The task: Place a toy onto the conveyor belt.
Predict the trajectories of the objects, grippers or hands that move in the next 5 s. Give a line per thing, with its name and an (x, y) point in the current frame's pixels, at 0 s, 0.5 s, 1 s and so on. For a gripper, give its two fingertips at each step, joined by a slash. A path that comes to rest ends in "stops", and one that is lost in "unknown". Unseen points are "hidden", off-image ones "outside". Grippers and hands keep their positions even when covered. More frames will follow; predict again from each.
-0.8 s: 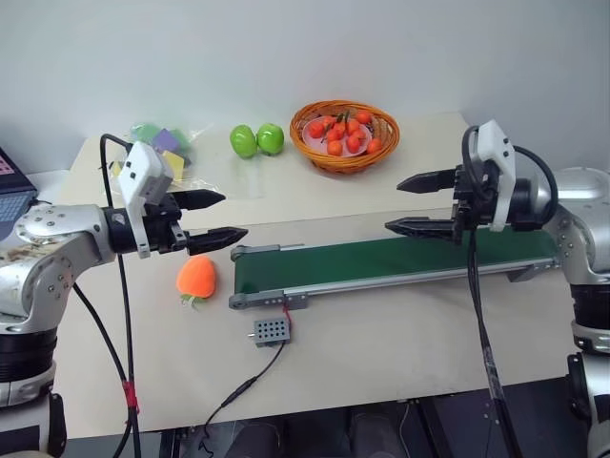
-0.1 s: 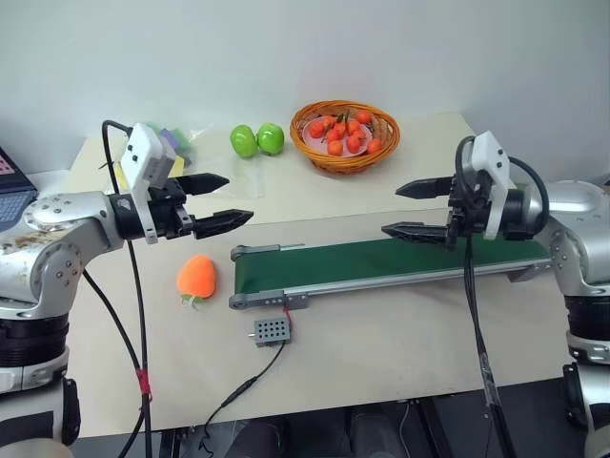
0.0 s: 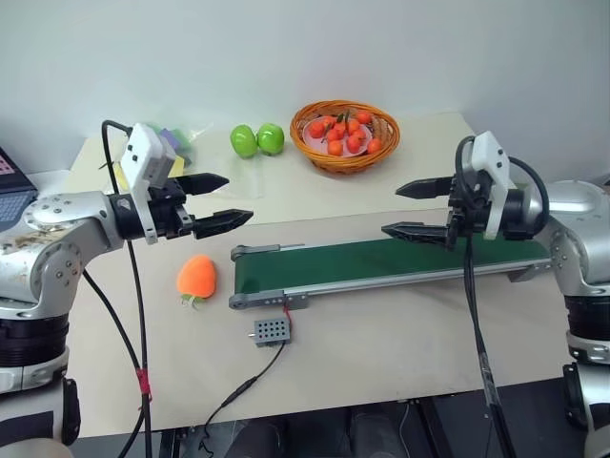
orange plush carrot toy: (195, 279) (195, 279) (195, 279) (195, 279) (204, 276) (205, 242) (202, 187) (238, 188) (278, 243) (279, 260) (309, 259)
left gripper: (230, 180)/(254, 213) (174, 197)/(184, 198) (138, 262)/(144, 291) (172, 279)/(173, 305) (201, 267)/(196, 294) (211, 236)/(202, 257) (208, 192)/(197, 204) (236, 191)/(228, 198) (272, 236)/(265, 243) (276, 247)/(267, 259) (268, 239)/(269, 274)
right gripper: (395, 192)/(380, 228) (388, 189)/(375, 225) (385, 192)/(373, 228) (362, 213)/(358, 252) (355, 218)/(352, 258) (354, 219)/(351, 259) (356, 216)/(352, 256) (358, 214)/(353, 253) (358, 213)/(352, 252) (358, 212)/(351, 251) (364, 210)/(358, 251)

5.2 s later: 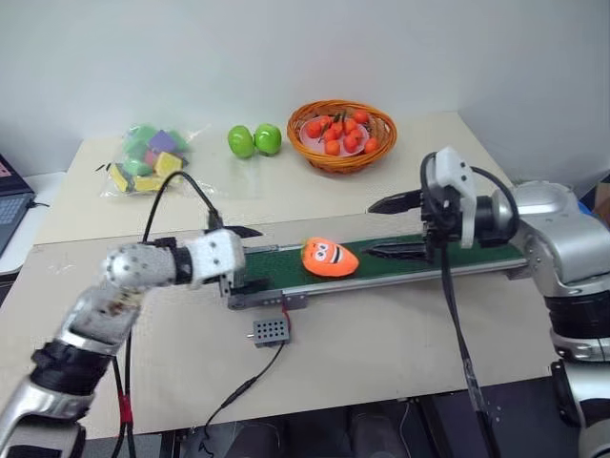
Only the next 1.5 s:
orange plush carrot toy: (329, 258) (380, 250) (434, 244) (487, 238)
left gripper: (263, 234)/(271, 282) (261, 219)/(274, 260) (257, 203)/(276, 244) (256, 190)/(277, 230)
right gripper: (367, 210)/(362, 251) (420, 196)/(408, 236) (417, 197)/(404, 234) (415, 192)/(402, 229)

